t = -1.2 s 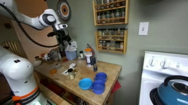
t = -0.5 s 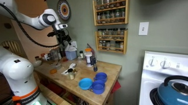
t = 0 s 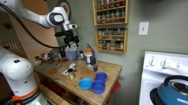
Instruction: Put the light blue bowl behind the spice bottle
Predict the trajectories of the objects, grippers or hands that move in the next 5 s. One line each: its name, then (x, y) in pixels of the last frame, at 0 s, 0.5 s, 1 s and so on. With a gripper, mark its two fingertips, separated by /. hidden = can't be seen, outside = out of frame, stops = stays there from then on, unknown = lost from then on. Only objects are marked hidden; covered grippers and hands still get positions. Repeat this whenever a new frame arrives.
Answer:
gripper: (78, 47)/(71, 48) (85, 61)/(77, 59) (86, 70)/(79, 68) (90, 73)/(86, 69) (88, 83)/(84, 77) (86, 85)/(83, 78) (83, 88)/(81, 79) (85, 90)/(83, 81) (85, 90)/(84, 82) (86, 88)/(86, 85) (88, 87)/(88, 85)

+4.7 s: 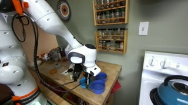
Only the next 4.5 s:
light blue bowl: (86, 83) (87, 81) (88, 81) (84, 79) (83, 77) (81, 74) (81, 71) (81, 70) (82, 70) (83, 71)
gripper: (87, 87)/(87, 85) (88, 86)/(88, 85) (88, 85)/(88, 85) (85, 83)/(85, 83) (84, 79)/(84, 79) (83, 75)/(83, 75) (82, 73)/(82, 72) (83, 71)/(83, 71) (84, 72)/(84, 72) (86, 74)/(85, 71)

